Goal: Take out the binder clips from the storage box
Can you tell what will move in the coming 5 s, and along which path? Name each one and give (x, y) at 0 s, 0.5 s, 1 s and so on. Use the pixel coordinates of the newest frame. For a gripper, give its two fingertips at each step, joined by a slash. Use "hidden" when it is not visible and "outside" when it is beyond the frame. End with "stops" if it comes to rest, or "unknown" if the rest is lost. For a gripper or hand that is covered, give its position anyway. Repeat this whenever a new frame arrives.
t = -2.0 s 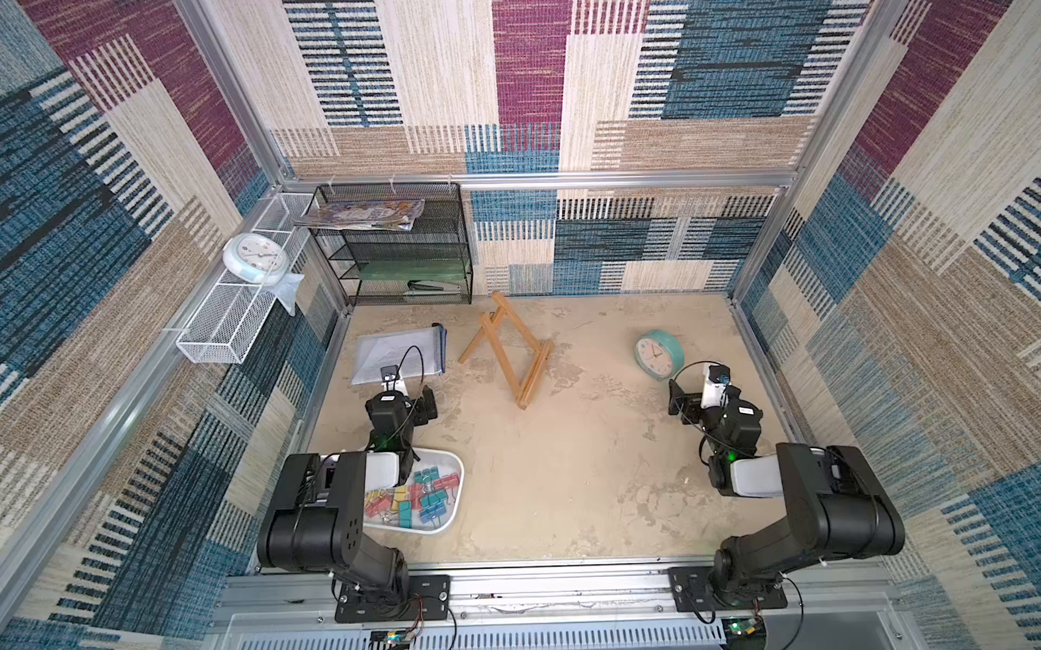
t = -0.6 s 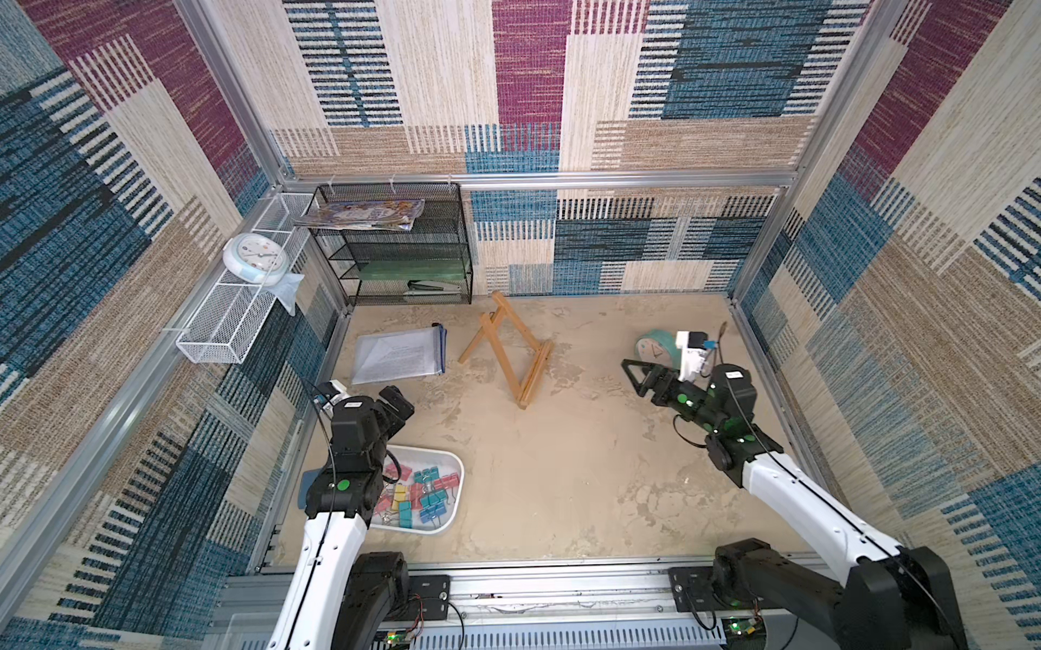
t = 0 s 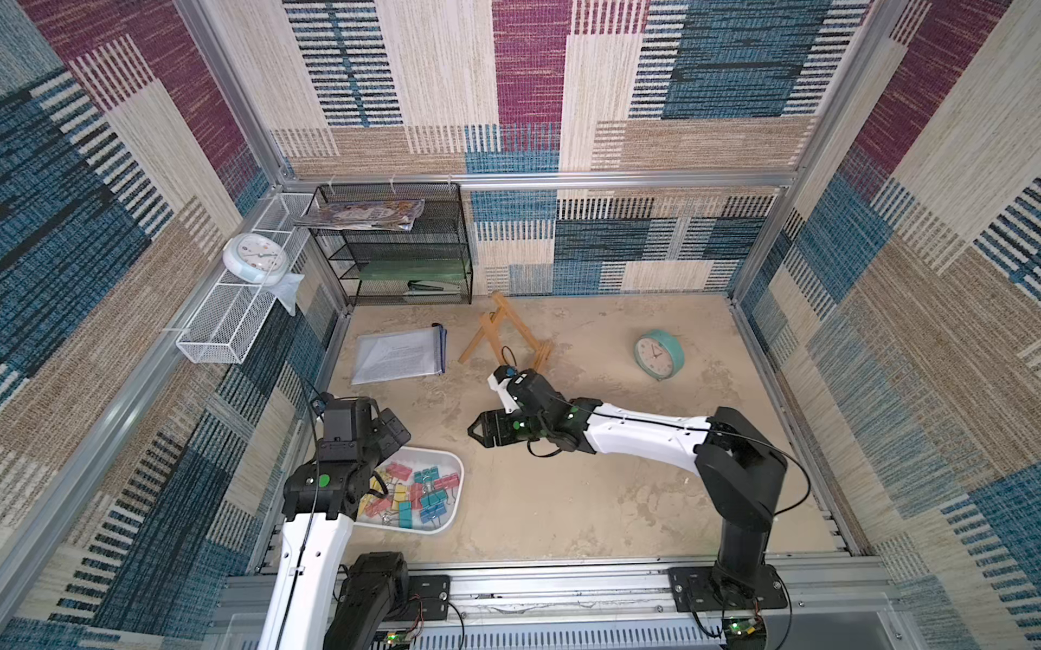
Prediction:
white storage box: (408, 489) (436, 476) (463, 463) (498, 447) (504, 447) (530, 440) (540, 435) stops
teal binder clip: (426, 474) (454, 463) (482, 451) (514, 437) (519, 437) (542, 431) (553, 427) stops
pink binder clip: (446, 481) (475, 468) (503, 456) (535, 442) (540, 442) (563, 434) (574, 431) hidden hidden hidden hidden
teal binder clip: (434, 497) (463, 484) (492, 471) (525, 457) (530, 457) (555, 448) (566, 445) stops
pink binder clip: (416, 492) (445, 480) (473, 467) (504, 453) (509, 453) (534, 445) (545, 440) stops
robot's left gripper: (353, 455)/(394, 423) (351, 468)/(395, 439) (367, 465)/(409, 437) (423, 461)/(458, 435) (447, 453)/(480, 431) (476, 450)/(511, 430) (476, 445)/(512, 426) (483, 431)/(519, 418) stops
robot's right gripper: (469, 432)/(495, 427) (457, 464)/(484, 455) (510, 440)/(539, 434) (556, 416)/(586, 417) (539, 428)/(563, 433) (559, 414)/(582, 421) (577, 396)/(603, 399) (549, 413)/(564, 414) (550, 421)/(564, 424) (552, 421)/(559, 423) (548, 422)/(554, 424)

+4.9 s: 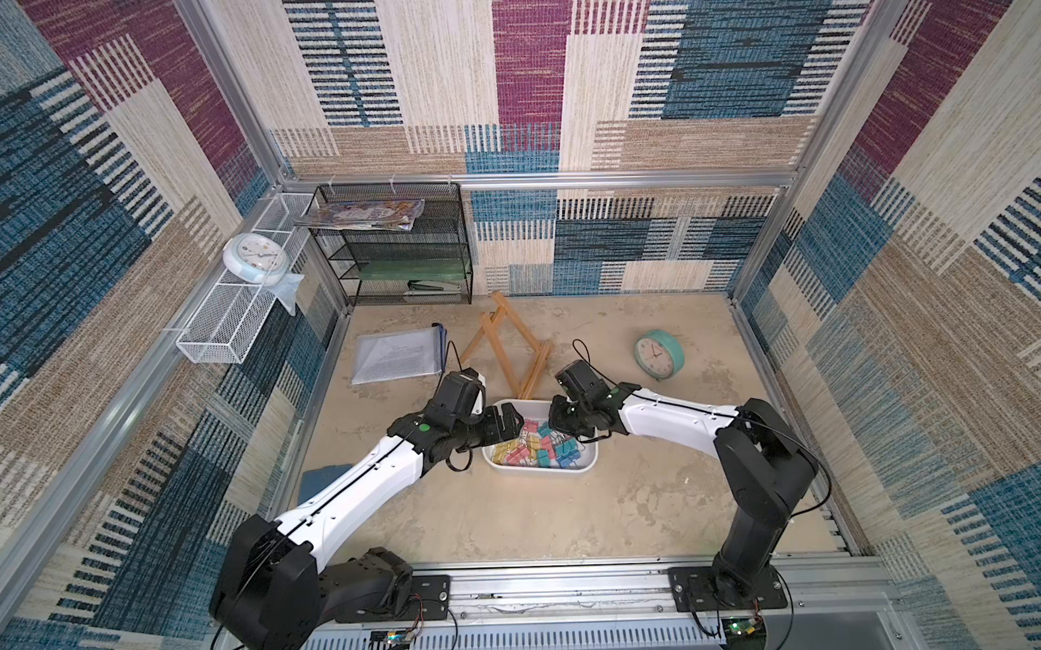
teal binder clip: (551, 427) (548, 426) (545, 406) (548, 392) (605, 405) (607, 410) (609, 412) (611, 414) hidden hidden hidden
robot's left gripper: (486, 433)/(523, 422) (484, 434)/(522, 423) (486, 426)/(523, 415) (500, 420)/(534, 410) (540, 418)/(578, 414) (550, 416)/(589, 414) (549, 414)/(588, 413) (548, 416)/(587, 414) (524, 415)/(565, 413) (514, 420)/(556, 419) (512, 419)/(554, 418)
robot's right gripper: (550, 422)/(555, 424) (550, 420)/(551, 420) (553, 403)/(554, 404) (555, 394)/(556, 395) (615, 399)/(616, 400) (611, 409)/(612, 410) (618, 413)/(619, 414) (625, 405)/(629, 419) (574, 391)/(584, 395) (573, 423)/(584, 427) (575, 430)/(584, 437)

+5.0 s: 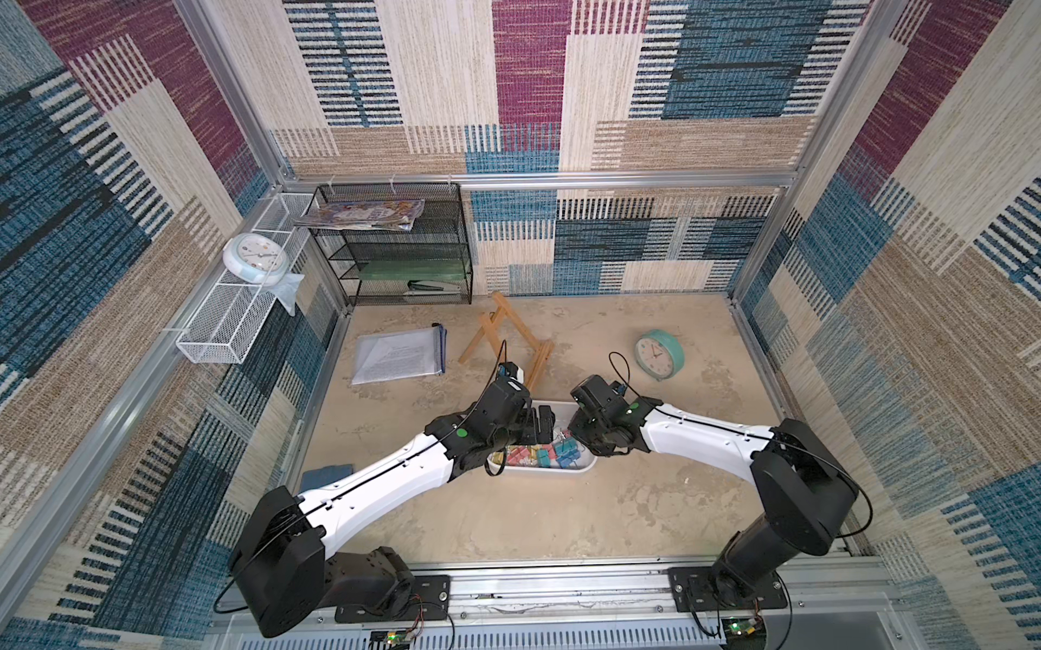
pink binder clip: (574, 432) (571, 432) (571, 431) hidden hidden hidden (621, 392) (632, 400) (637, 407) stops
robot's left gripper: (512, 419)/(554, 418) (507, 416)/(549, 415) (504, 416)/(546, 415) (504, 417)/(546, 415) (503, 417)/(545, 415) (508, 415)/(550, 413) (529, 402)/(569, 398) (567, 399)/(607, 396) (583, 406)/(623, 405) (584, 406)/(624, 404) (575, 408)/(616, 407)
robot's right gripper: (575, 430)/(584, 436) (575, 424)/(578, 426) (577, 417)/(578, 417) (573, 396)/(574, 397) (576, 396)/(577, 396) (584, 391)/(585, 392) (605, 384)/(606, 385) (644, 403)/(644, 404) (648, 410)/(648, 411) (644, 411)/(644, 417) (654, 392)/(658, 409)

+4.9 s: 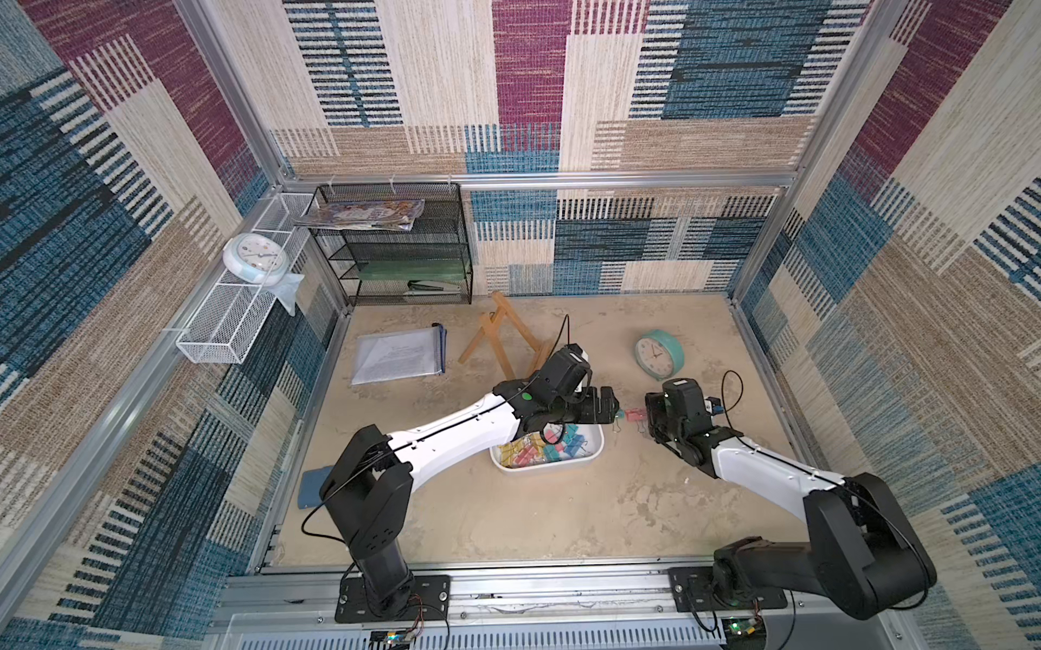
robot's left gripper: (578, 408)/(619, 407) (552, 409)/(594, 410) (527, 412)/(570, 412) (508, 425)/(550, 422) (503, 428)/(546, 424) (504, 427)/(546, 423) (505, 425)/(547, 421) (507, 425)/(548, 421) (510, 424)/(552, 421) (530, 423)/(571, 421) (519, 424)/(560, 422)
robot's right gripper: (650, 395)/(652, 412) (646, 381)/(656, 393) (578, 382)/(589, 383) (558, 405)/(570, 404) (553, 417)/(564, 415) (561, 420)/(572, 416) (564, 418)/(571, 415) (568, 411)/(570, 410) (579, 387)/(580, 386) (614, 363)/(615, 363) (596, 357)/(597, 356)

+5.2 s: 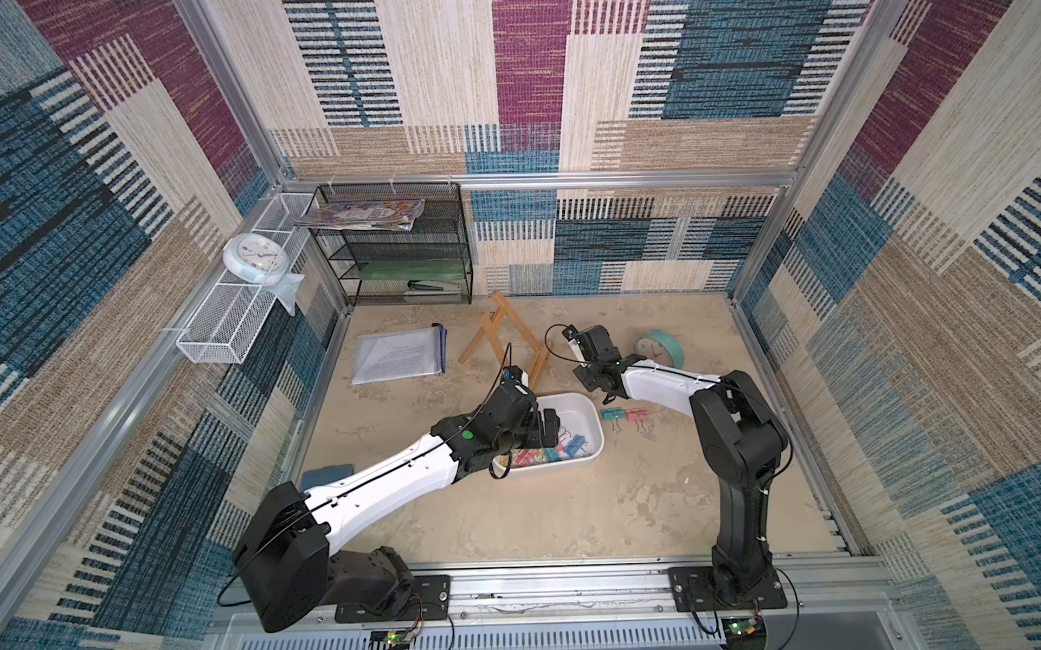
robot's left gripper: (517, 424)/(559, 422) (517, 423)/(559, 422) (508, 419)/(551, 418) (487, 426)/(530, 422) (483, 427)/(526, 421) (484, 434)/(526, 427) (478, 439)/(519, 431) stops
robot's right gripper: (592, 363)/(593, 362) (587, 361)/(589, 359) (578, 352)/(582, 350) (558, 406)/(563, 405) (566, 403)/(577, 401) (558, 412)/(569, 411) (545, 425)/(556, 422) (543, 433)/(553, 430) (544, 424)/(555, 421) (556, 431)/(566, 428) (554, 426)/(555, 426)

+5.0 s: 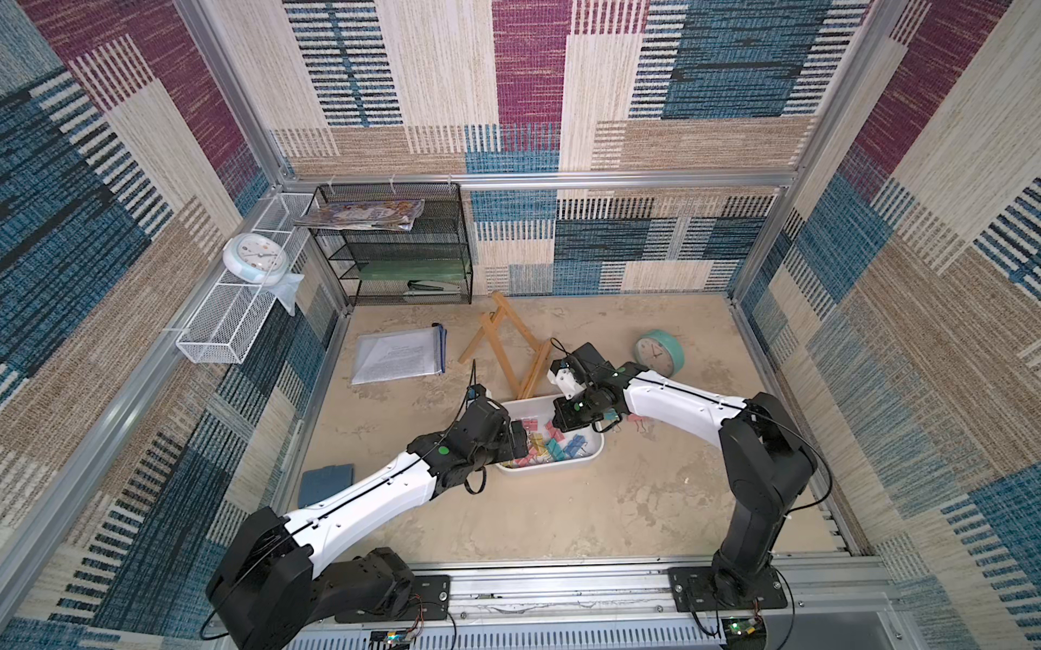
pink binder clip: (553, 432) (558, 416) (572, 397) (603, 389) (620, 386) (626, 387) (618, 383) (618, 383) hidden hidden hidden
robot's left gripper: (485, 443)/(525, 434) (488, 440)/(529, 431) (493, 435)/(533, 427) (506, 427)/(545, 419) (527, 419)/(567, 414) (537, 418)/(577, 413) (536, 418)/(576, 414) (533, 419)/(573, 414) (510, 430)/(552, 426) (496, 434)/(538, 429) (496, 433)/(538, 429)
robot's right gripper: (554, 425)/(555, 425) (559, 410)/(560, 410) (572, 389)/(574, 389) (615, 380)/(617, 381) (653, 388)/(654, 389) (633, 384)/(633, 385) (625, 379)/(627, 384) (629, 367)/(639, 381) (576, 377)/(586, 381) (552, 437)/(564, 434) (553, 434)/(559, 431)

